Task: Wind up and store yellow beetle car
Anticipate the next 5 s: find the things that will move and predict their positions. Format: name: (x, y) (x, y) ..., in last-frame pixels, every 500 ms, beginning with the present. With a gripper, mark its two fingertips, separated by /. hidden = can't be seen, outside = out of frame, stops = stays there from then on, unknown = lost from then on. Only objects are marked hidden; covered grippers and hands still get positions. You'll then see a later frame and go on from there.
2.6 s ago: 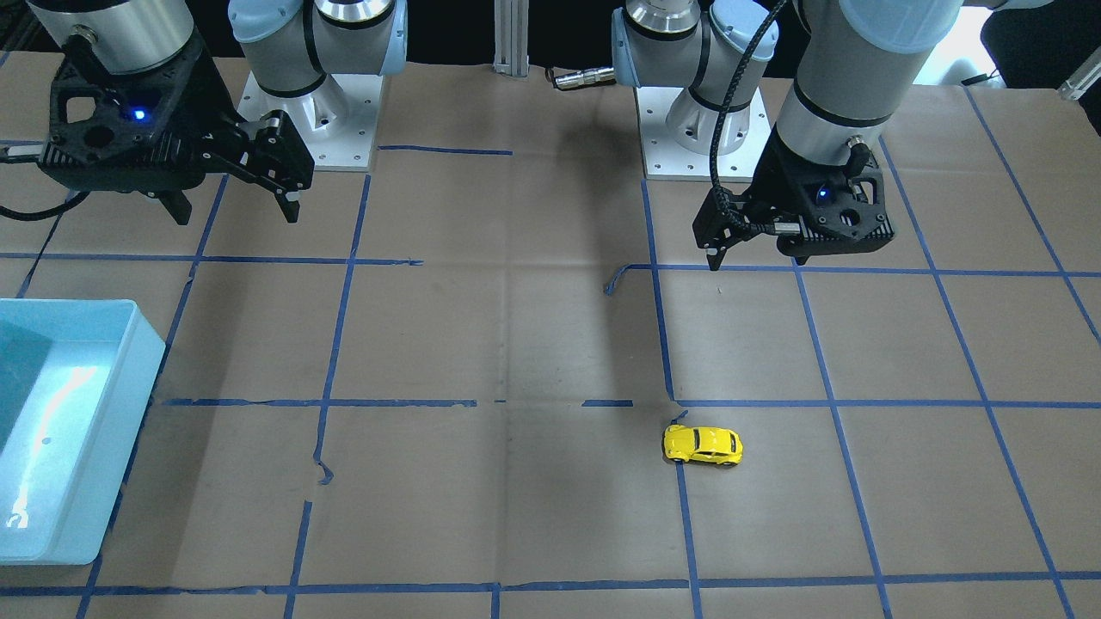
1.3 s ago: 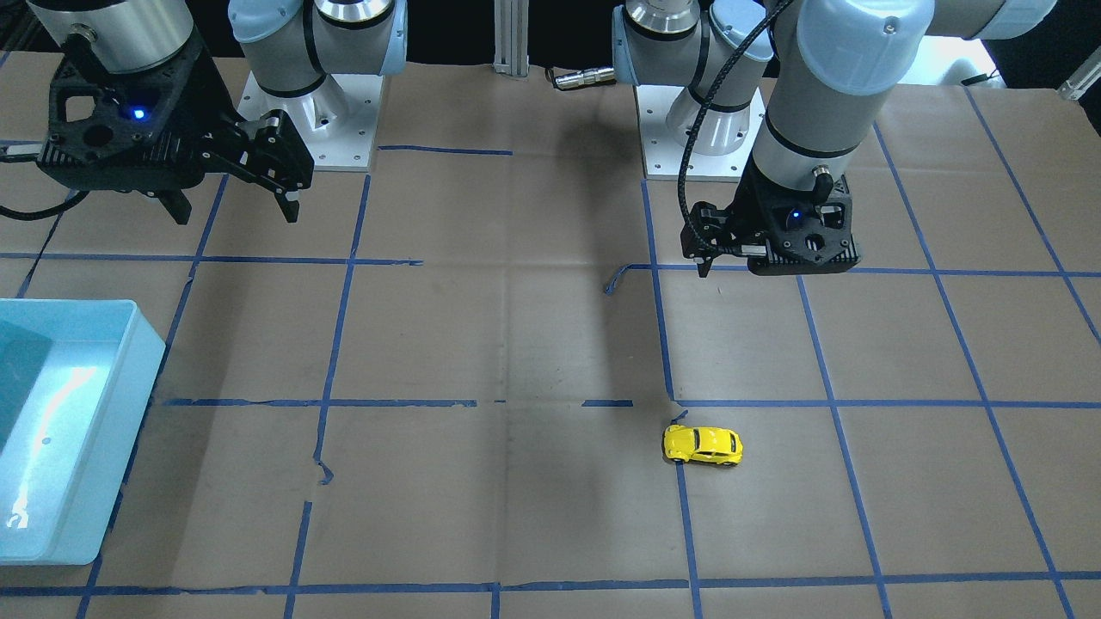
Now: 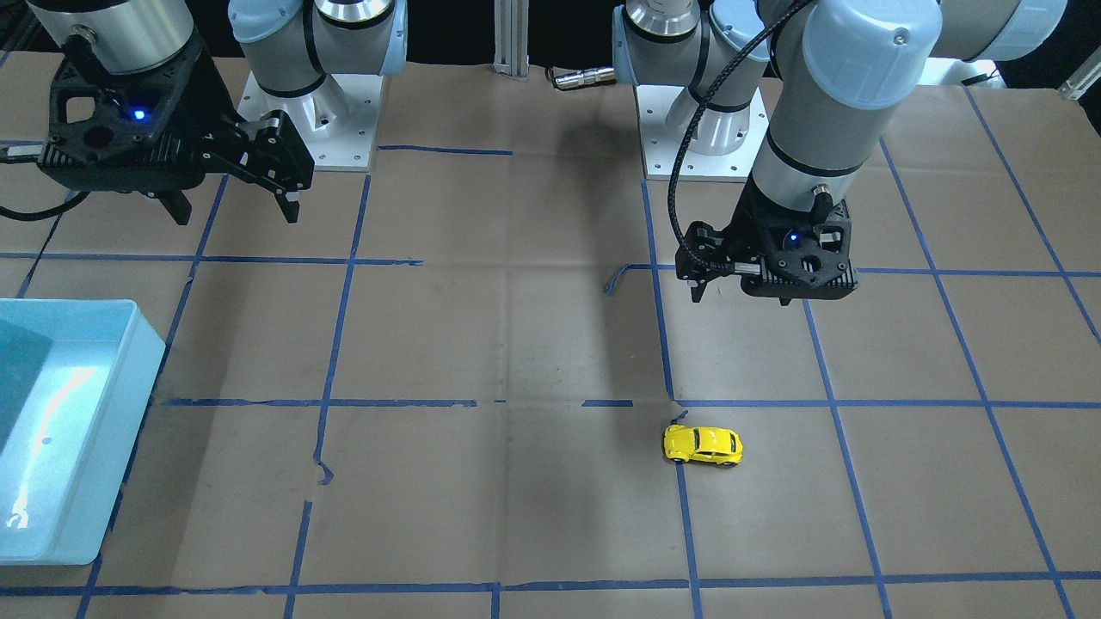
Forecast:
robot's left gripper: (781, 292)/(701, 289) (753, 310)/(682, 273) (722, 319)/(680, 258) (707, 322)/(686, 257) (701, 336)/(684, 272) (702, 352)/(694, 288) (728, 393)/(721, 331) (731, 431)/(723, 369) (727, 457)/(718, 396) (718, 465)/(710, 405) (717, 465)/(710, 410)

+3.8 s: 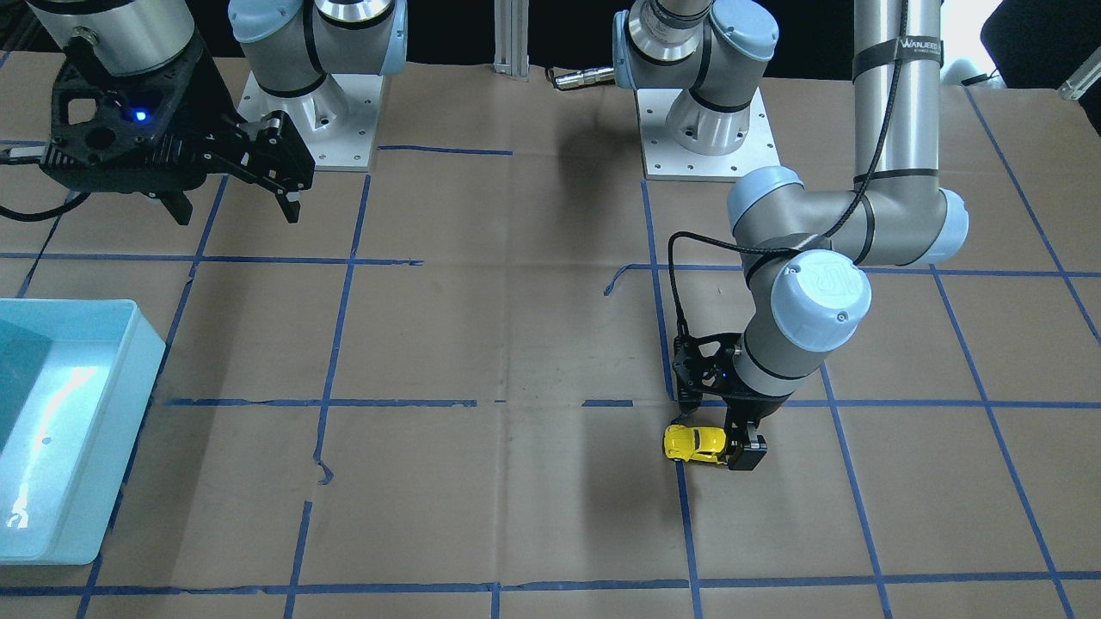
yellow beetle toy car: (702, 445) (702, 445) (702, 445) (702, 445) (702, 445) (704, 446) (708, 448) (713, 450) (709, 451) (695, 453) (680, 455)
robot's left gripper: (730, 450)/(721, 389) (722, 460)/(714, 399) (717, 467)/(709, 408) (723, 462)/(717, 412) (730, 452)/(726, 422) (730, 452)/(726, 424) (742, 453)/(738, 426) (749, 455)/(745, 427) (737, 457)/(733, 429) (725, 460)/(721, 432) (708, 463)/(704, 434)

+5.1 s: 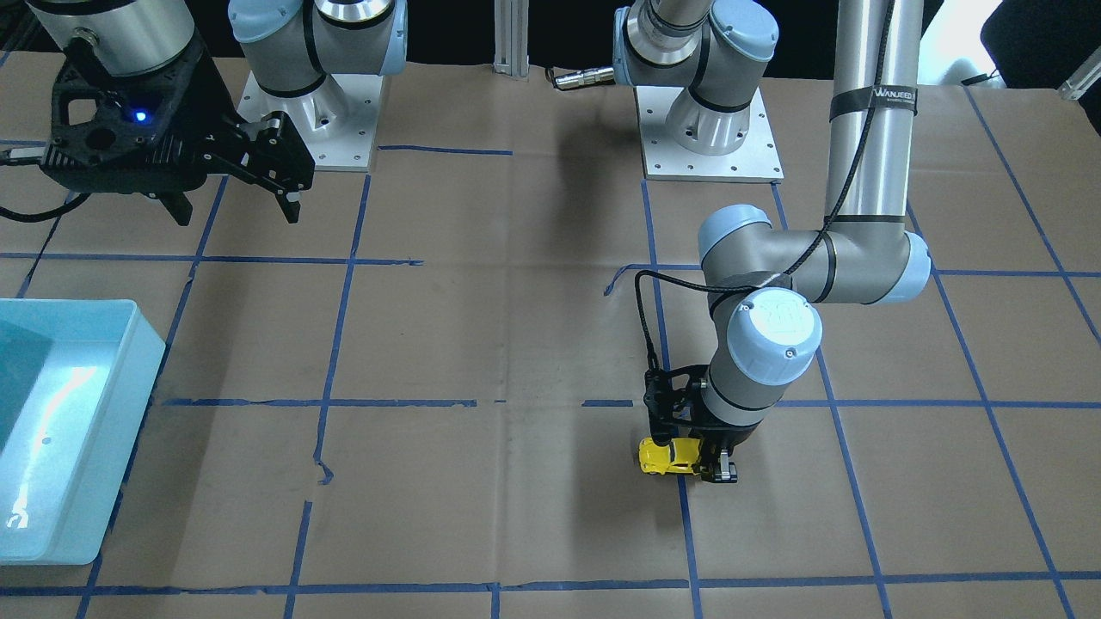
yellow beetle toy car: (678, 456) (676, 453) (675, 450) (682, 450) (693, 451) (705, 452) (716, 452) (728, 452) (741, 452) (756, 451) (764, 451)
robot's left gripper: (705, 462)/(700, 434) (697, 460)/(692, 432) (700, 456)/(695, 428) (705, 458)/(701, 430) (718, 460)/(714, 432) (732, 460)/(727, 432) (743, 460)/(737, 432) (754, 460)/(749, 432) (769, 459)/(764, 431) (788, 458)/(782, 430) (797, 457)/(790, 429)

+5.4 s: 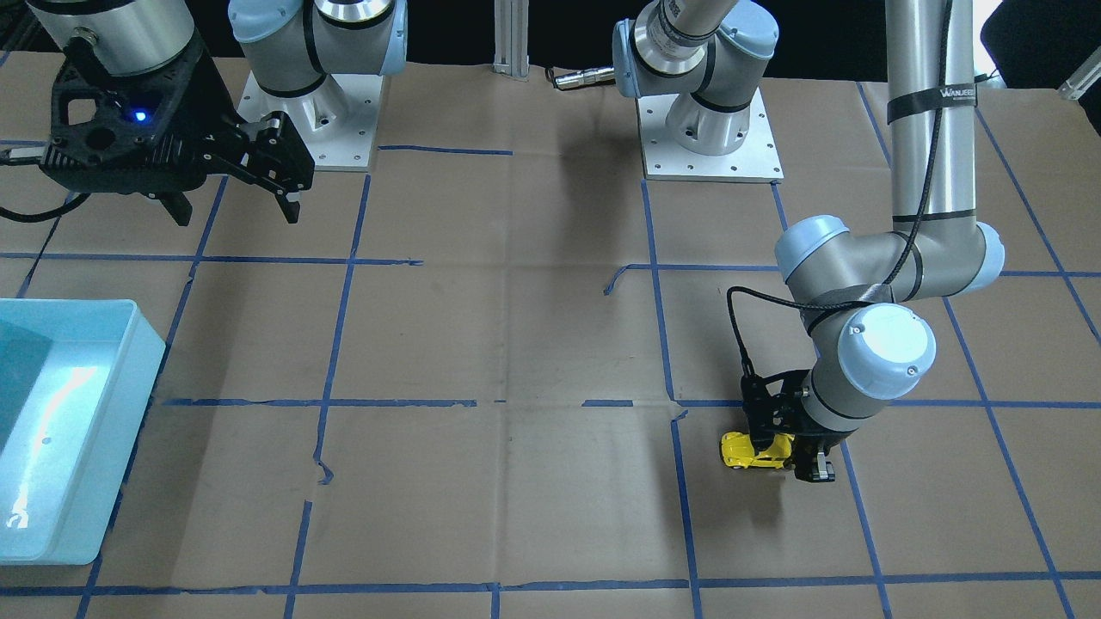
yellow beetle toy car: (760, 451) (586, 448) (420, 449) (262, 452) (186, 454) stops
robot's left gripper: (796, 457)/(789, 426) (801, 459)/(793, 425) (803, 461)/(794, 424) (806, 461)/(796, 422) (814, 462)/(804, 422) (836, 443)/(823, 402) (854, 390)/(829, 349) (859, 377)/(797, 344) (881, 353)/(801, 347) (867, 299)/(787, 308) (847, 272)/(770, 288)
robot's right gripper: (291, 214)/(193, 217) (291, 214)/(192, 217) (291, 214)/(192, 217) (291, 214)/(193, 217) (295, 223)/(198, 237) (249, 257)/(162, 303) (178, 311)/(119, 382) (172, 373)/(133, 446) (180, 404)/(165, 473) (182, 407)/(176, 470) (183, 418)/(177, 481)

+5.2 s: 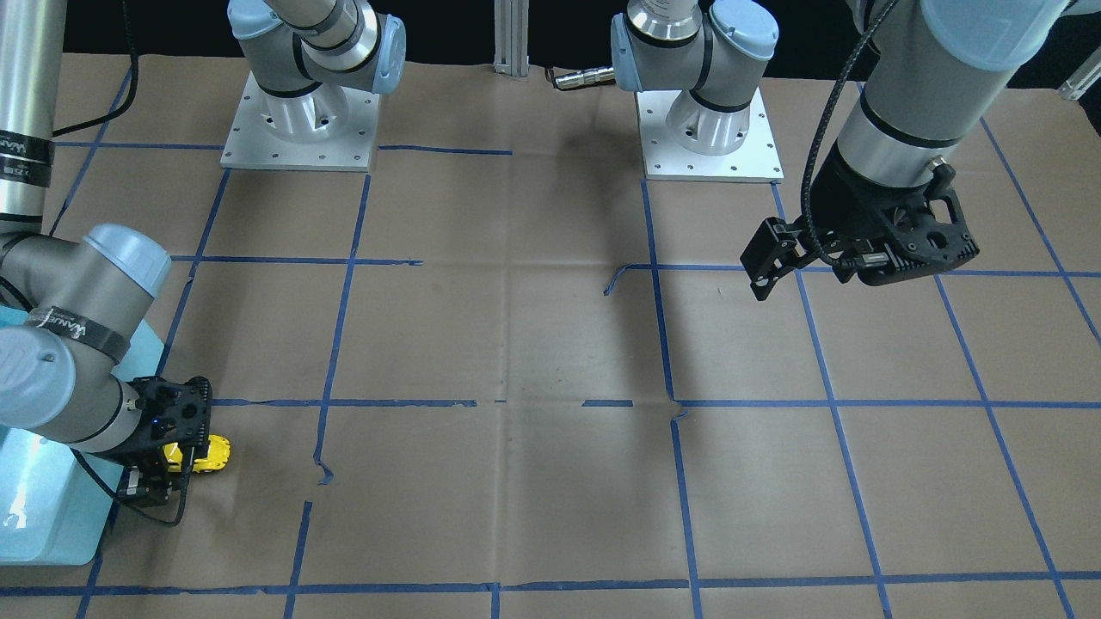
yellow beetle toy car: (186, 454) (179, 447) (171, 439) (139, 427) (68, 406) (35, 403) (22, 410) (18, 414) (30, 414) (43, 413) (46, 413)
robot's left gripper: (840, 269)/(764, 286) (835, 271)/(760, 288) (840, 268)/(764, 286) (847, 262)/(770, 279) (847, 257)/(770, 274) (842, 256)/(766, 273) (842, 243)/(765, 260) (845, 237)/(768, 254) (844, 232)/(767, 249) (836, 243)/(760, 260) (812, 239)/(735, 254)
robot's right gripper: (185, 422)/(179, 483) (188, 438)/(184, 470) (178, 436)/(171, 469) (152, 399)/(133, 433) (99, 379)/(59, 403) (20, 387)/outside (9, 399)/outside (38, 413)/(5, 413) (46, 410)/outside (42, 361)/outside (114, 278)/(26, 272)

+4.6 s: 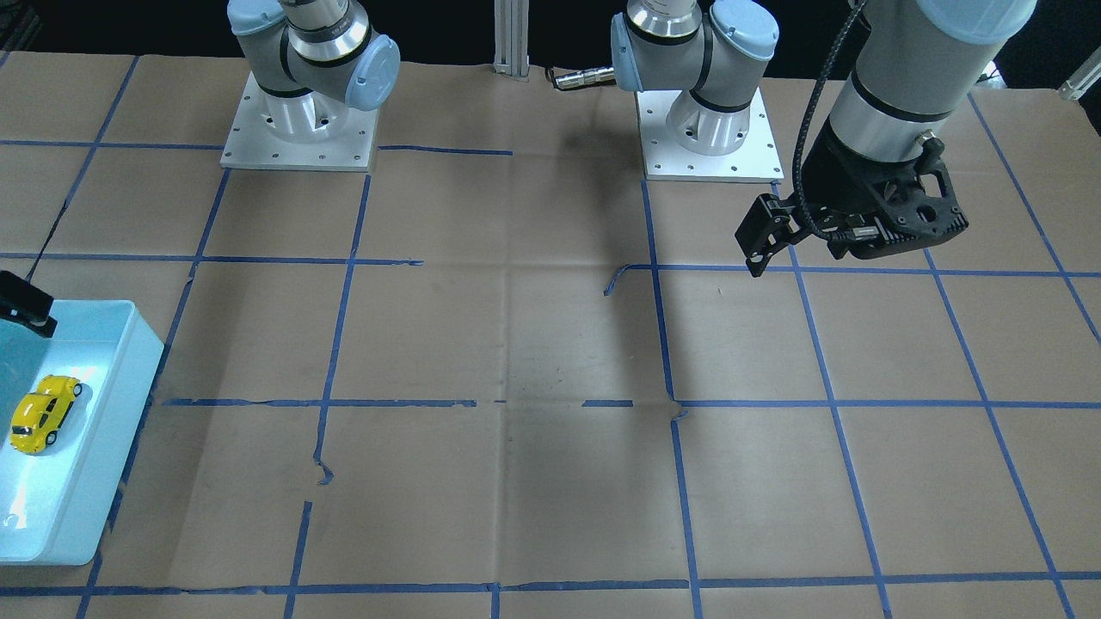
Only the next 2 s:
robot's left gripper: (834, 243)/(758, 260) (799, 238)/(721, 251) (783, 233)/(704, 245) (778, 231)/(698, 237) (778, 231)/(697, 234)
robot's right gripper: (52, 335)/outside (150, 267)/(62, 259) (291, 244)/(203, 240) (327, 228)/(239, 224) (327, 220)/(239, 216)

